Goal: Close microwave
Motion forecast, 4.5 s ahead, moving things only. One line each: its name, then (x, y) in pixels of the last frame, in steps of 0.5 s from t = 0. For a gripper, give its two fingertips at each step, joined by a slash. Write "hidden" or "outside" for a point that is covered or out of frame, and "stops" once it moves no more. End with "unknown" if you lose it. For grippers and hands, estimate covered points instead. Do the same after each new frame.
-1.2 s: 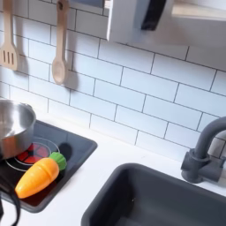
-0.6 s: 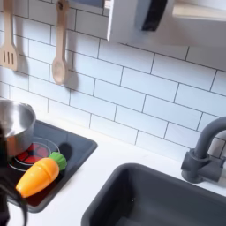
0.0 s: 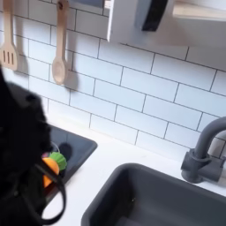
gray microwave door: (168, 22) (168, 22) (168, 22) (168, 22) (169, 20) (169, 18) (169, 14) (169, 12) (169, 10) (169, 8)
gripper: outside outside outside (123, 216)/outside (132, 188)/(181, 207) (129, 159)/(176, 172) (124, 139)/(169, 147) (119, 123)/(162, 127) (114, 111)/(154, 113) (117, 98)/(156, 100)

